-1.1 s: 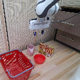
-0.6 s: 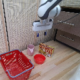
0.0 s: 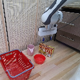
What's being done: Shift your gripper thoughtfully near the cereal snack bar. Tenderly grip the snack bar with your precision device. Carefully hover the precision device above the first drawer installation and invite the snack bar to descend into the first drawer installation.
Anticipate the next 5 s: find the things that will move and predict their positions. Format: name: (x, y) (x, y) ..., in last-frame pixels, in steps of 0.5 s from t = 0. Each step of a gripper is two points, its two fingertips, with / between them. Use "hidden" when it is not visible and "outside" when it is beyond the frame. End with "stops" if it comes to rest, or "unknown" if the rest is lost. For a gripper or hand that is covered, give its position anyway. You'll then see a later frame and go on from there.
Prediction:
yellow granola bars box: (47, 50) (47, 50) (47, 50) (47, 50) (48, 47) (50, 39) (52, 31) (53, 22) (56, 14) (59, 9) (62, 5)
gripper: (51, 39)/(45, 40) (50, 44)/(44, 45) (50, 48)/(44, 49) (49, 48)/(45, 49) (49, 45)/(46, 46) (51, 38)/(47, 39) (53, 30)/(49, 30) (53, 21)/(49, 21) (56, 13)/(51, 13) (60, 5)/(55, 5) outside

